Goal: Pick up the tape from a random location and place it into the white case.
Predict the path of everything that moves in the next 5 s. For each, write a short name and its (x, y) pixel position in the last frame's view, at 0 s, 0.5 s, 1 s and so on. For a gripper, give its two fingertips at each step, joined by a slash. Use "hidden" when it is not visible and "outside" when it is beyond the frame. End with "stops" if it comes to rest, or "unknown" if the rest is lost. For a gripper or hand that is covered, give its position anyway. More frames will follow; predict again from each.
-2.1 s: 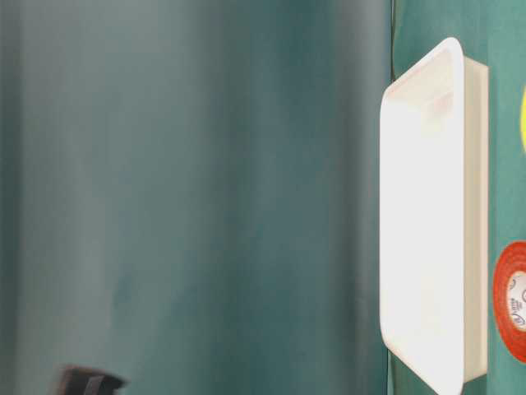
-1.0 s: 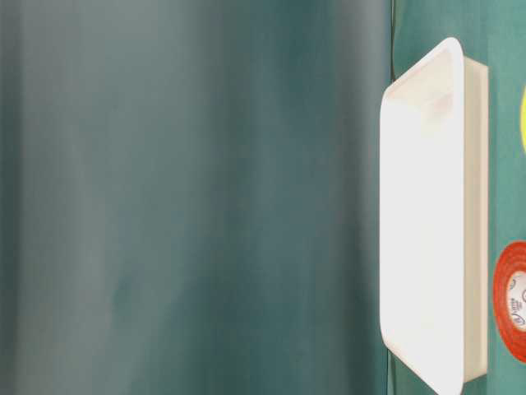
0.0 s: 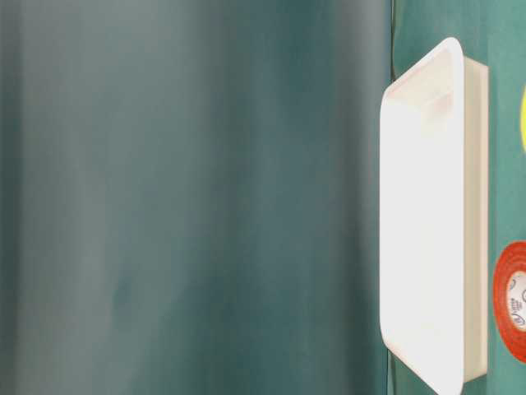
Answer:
black tape roll: hidden hidden hidden hidden (204, 390) (204, 326) (204, 261) (205, 222) (207, 225) (243, 227) (331, 235)
black gripper: outside outside outside outside (207, 387)/(207, 393) (207, 322)/(208, 332) (208, 258)/(208, 270) (208, 219)/(209, 232) (210, 221)/(211, 234) (245, 222)/(246, 236) (333, 231)/(333, 243)

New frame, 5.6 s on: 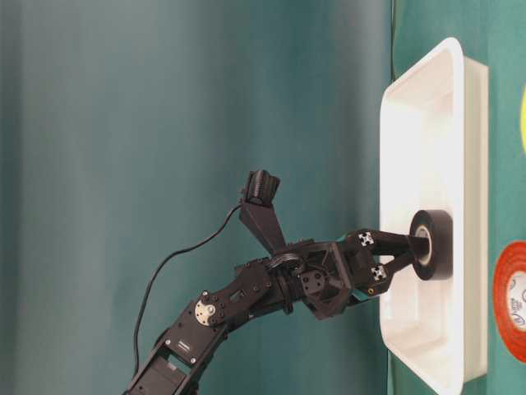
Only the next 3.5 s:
black gripper: (434, 242)/(434, 251) (431, 241)/(431, 249) (429, 240)/(429, 248) (377, 251)/(378, 260) (344, 257)/(346, 266) (324, 258)/(326, 267) (307, 258)/(309, 267) (297, 258)/(299, 267)

